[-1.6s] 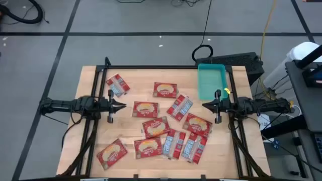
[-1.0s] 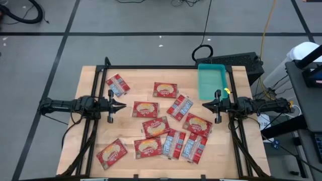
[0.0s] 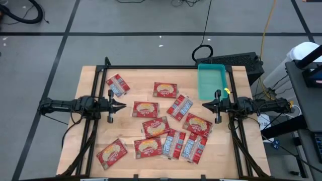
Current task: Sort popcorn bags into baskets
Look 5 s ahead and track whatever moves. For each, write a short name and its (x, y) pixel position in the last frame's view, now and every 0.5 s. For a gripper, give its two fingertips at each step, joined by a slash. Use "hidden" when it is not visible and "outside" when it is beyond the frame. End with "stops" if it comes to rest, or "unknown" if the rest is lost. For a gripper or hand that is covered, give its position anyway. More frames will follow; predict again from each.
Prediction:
robot's left gripper: (126, 105)/(126, 106) (127, 105)/(127, 106) (127, 105)/(127, 106) (127, 105)/(127, 106) (127, 105)/(127, 107) (126, 105)/(126, 106) (126, 105)/(126, 106) (119, 95)/(119, 97) (110, 78)/(111, 80) (129, 91)/(130, 93) (125, 90)/(130, 94)

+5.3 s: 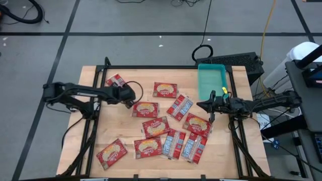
red popcorn bag: (118, 85) (118, 85) (117, 84) (123, 83) (137, 89) (142, 94) (145, 97) (148, 98) (151, 99) (156, 98) (158, 98)
robot's left gripper: (123, 91)/(128, 95) (120, 89)/(126, 95) (125, 88)/(126, 89) (131, 88)/(131, 88) (135, 85)/(135, 85) (137, 90)/(137, 90) (141, 94)/(141, 94) (143, 97)/(143, 97) (143, 98)/(143, 99) (148, 89)/(150, 97) (157, 96)/(158, 100)
robot's right gripper: (197, 105)/(197, 105) (196, 105)/(196, 105) (196, 105)/(196, 105) (193, 100)/(193, 100) (169, 96)/(169, 95) (152, 95)/(155, 89) (154, 99)/(156, 92) (158, 100)/(159, 96) (160, 101)/(160, 101) (167, 101)/(167, 101) (169, 102)/(169, 102)

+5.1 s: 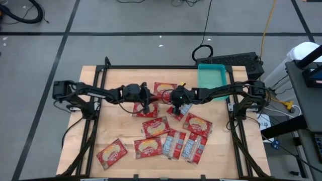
red popcorn bag: (158, 98) (156, 94) (150, 95) (148, 96) (147, 91) (148, 94) (153, 94) (169, 83) (195, 67) (203, 71) (210, 75)
robot's left gripper: (158, 98)/(158, 99) (152, 92)/(152, 92) (146, 92)/(146, 93) (146, 95)/(146, 96) (144, 89)/(145, 90) (145, 93)/(145, 95) (146, 93)/(147, 94) (144, 81)/(147, 88) stops
robot's right gripper: (169, 101)/(170, 101) (169, 99)/(170, 95) (166, 95)/(168, 89) (161, 95)/(162, 90) (165, 96)/(166, 90) (160, 97)/(161, 90) (160, 93)/(160, 93) (177, 82)/(177, 82) (202, 67)/(203, 67) (211, 71)/(212, 71) (218, 73)/(218, 73)

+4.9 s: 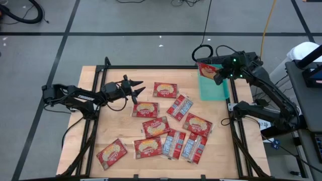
red popcorn bag: (209, 71) (213, 87) (209, 92) (208, 93) (207, 95) stops
teal plastic basket: (213, 82) (213, 82) (211, 84) (211, 85) stops
robot's right gripper: (216, 72)/(217, 72) (218, 84)/(218, 84) (216, 90)/(216, 90) (217, 92)/(218, 91) (218, 90)/(222, 88) (207, 83)/(212, 81) (204, 87)/(206, 86) (202, 92)/(203, 92) (204, 88)/(205, 87) (206, 79)/(208, 78) (207, 72)/(209, 72)

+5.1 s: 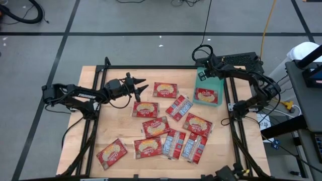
red popcorn bag: (165, 90) (165, 90) (165, 90) (165, 90) (167, 88) (168, 88) (169, 93) (169, 98) (168, 91) (168, 85) (165, 84)
robot's left gripper: (146, 80)/(149, 85) (146, 80)/(148, 85) (144, 87)/(147, 93) (150, 90)/(154, 97) (155, 91)/(155, 92) (158, 85)/(158, 85) (161, 91)/(161, 91) (161, 91)/(161, 91) (157, 85)/(158, 87) (153, 82)/(156, 89) (153, 85)/(155, 90)
robot's right gripper: (207, 71)/(208, 71) (196, 71)/(197, 71) (178, 84)/(179, 83) (176, 91)/(176, 89) (176, 92)/(177, 91) (174, 85)/(175, 82) (169, 93)/(169, 84) (170, 96)/(171, 89) (170, 93)/(170, 92) (174, 82)/(174, 82) (171, 85)/(171, 84)

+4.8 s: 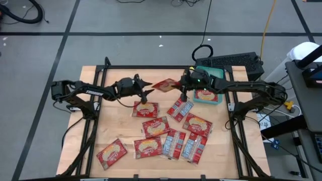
red popcorn bag: (166, 85) (164, 82) (162, 82) (160, 84) (161, 86) (162, 87) (163, 85) (179, 75) (198, 69) (206, 74) (207, 78)
robot's left gripper: (153, 84)/(154, 90) (156, 81)/(157, 88) (156, 82)/(156, 83) (154, 84)/(154, 85) (153, 86)/(153, 86) (154, 85)/(155, 86) (155, 84)/(155, 85) (153, 79)/(155, 85) (154, 84)/(156, 90) (156, 88)/(157, 93) (156, 90)/(157, 96)
robot's right gripper: (172, 85)/(172, 85) (170, 83)/(170, 82) (171, 85)/(172, 82) (171, 78)/(173, 73) (169, 86)/(170, 81) (171, 90)/(172, 84) (169, 88)/(169, 86) (184, 79)/(184, 78) (210, 72)/(210, 72) (215, 78)/(215, 78) (212, 82)/(212, 81)

